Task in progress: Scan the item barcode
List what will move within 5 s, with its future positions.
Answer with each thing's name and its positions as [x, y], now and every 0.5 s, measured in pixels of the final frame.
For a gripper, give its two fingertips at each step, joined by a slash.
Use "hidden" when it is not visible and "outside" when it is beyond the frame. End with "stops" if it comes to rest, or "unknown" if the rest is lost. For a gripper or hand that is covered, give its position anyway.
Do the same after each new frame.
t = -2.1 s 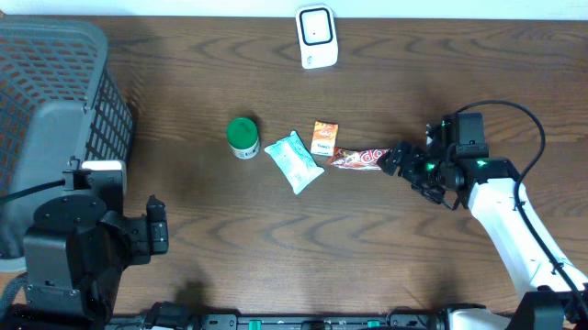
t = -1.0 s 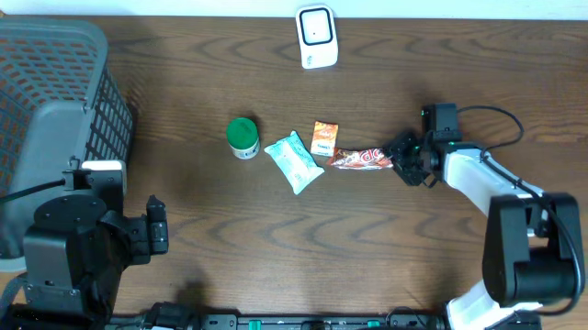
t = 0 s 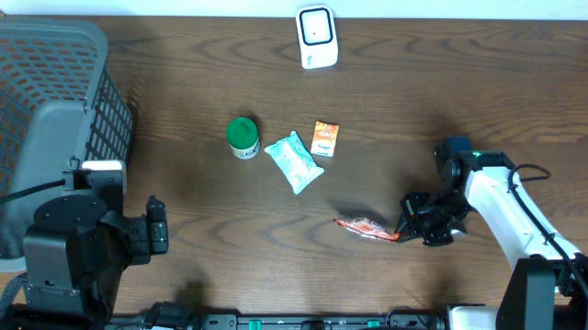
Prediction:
red candy bar: [367, 229] [367, 241] [364, 252] [357, 246] [354, 243] [348, 213] [346, 210] [351, 223] [345, 181] [339, 139] [320, 88]
right gripper: [396, 235]/[399, 241] [396, 249]/[399, 255] [395, 259]/[397, 267] [387, 257]/[388, 264] [382, 255]/[384, 262] [371, 233]/[372, 239] [369, 229]/[370, 235] [378, 229]/[380, 234] [370, 179]/[372, 184] [362, 129]/[365, 133] [341, 75]/[344, 80]

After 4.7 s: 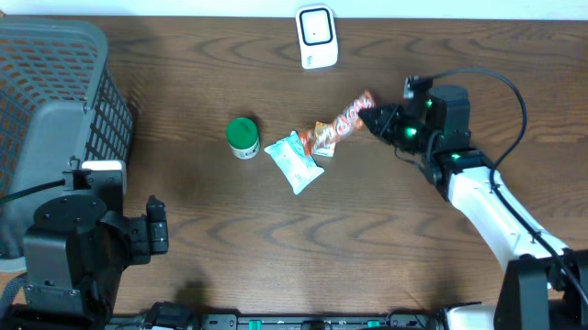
red candy bar: [337, 125] [311, 69] [305, 50] [303, 42] [299, 44] [295, 54] [321, 78] [402, 122] [507, 175] [529, 182] [552, 189]
right gripper: [359, 112]/[362, 116] [332, 57]/[334, 61] [325, 40]/[327, 44] [323, 34]/[324, 39] [319, 35]/[320, 40] [313, 46]/[315, 50] [336, 60]/[339, 65] [418, 105]/[422, 111] [527, 171]/[532, 178] [488, 137]/[501, 146] [450, 104]/[469, 114]

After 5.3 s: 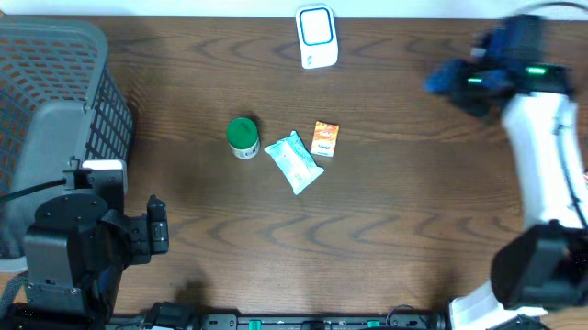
small orange tissue pack: [324, 138] [324, 138] [331, 150] [345, 170] [352, 173] [352, 173] [352, 173] [355, 178] [360, 183] stops
right gripper: [426, 84]/[450, 95] [348, 107]/[370, 116] [312, 132]/[335, 138] [326, 152]/[353, 154] [346, 143]/[369, 142] [334, 153]/[356, 153] [327, 159]/[352, 159] [335, 177]/[359, 174] [346, 196]/[368, 193] [329, 196]/[353, 190] [331, 195]/[354, 189]

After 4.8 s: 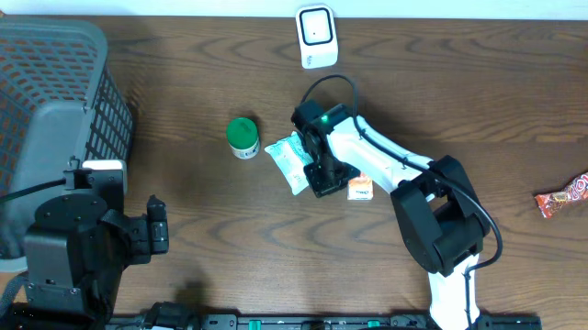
small orange tissue pack: [360, 183] hidden hidden [376, 173] [374, 184] [372, 194] [368, 202] [364, 209] [344, 188] [321, 128] [311, 50]
right gripper: [318, 193]/[342, 186] [350, 197]/[372, 193] [349, 181]/[377, 179] [347, 165]/[382, 165] [354, 176]/[381, 176] [361, 186]/[381, 188] [361, 194]/[378, 197] [355, 200]/[373, 206] [334, 178]/[351, 185] [311, 118]/[325, 127] [306, 41]/[311, 55]

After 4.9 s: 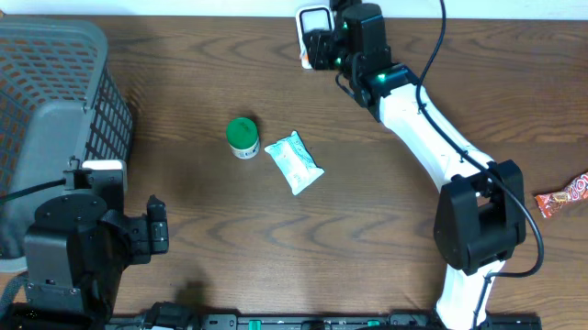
small orange tissue pack: [311, 56] [311, 27] [318, 11] hidden [390, 33] [496, 82] [556, 144] hidden hidden [561, 169] [561, 169]
right gripper: [306, 47]/[312, 60] [305, 16]/[308, 33] [311, 8]/[315, 21] [314, 14]/[317, 26] [372, 21]/[375, 36] [485, 76]/[494, 83] [542, 134]/[558, 136] [502, 115]/[527, 129] [399, 107]/[423, 120] [298, 136]/[318, 139] [289, 157]/[310, 159]

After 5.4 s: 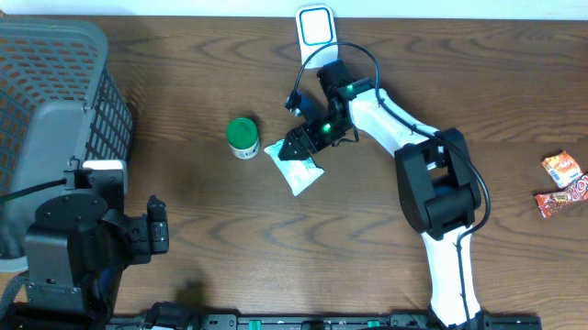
light teal wipes packet: [294, 162] [293, 175] [298, 184] [297, 182] [295, 184] [284, 194] [289, 183] [297, 167] [325, 150] [345, 137] [360, 126]
right gripper: [281, 157]/[300, 159] [290, 169]/[296, 170] [300, 169]/[304, 170] [297, 161]/[306, 162] [286, 182]/[303, 181] [284, 195]/[289, 196] [289, 184]/[293, 186] [298, 166]/[300, 170] [327, 150]/[329, 154] [345, 138]/[347, 141] [359, 127]/[361, 131]

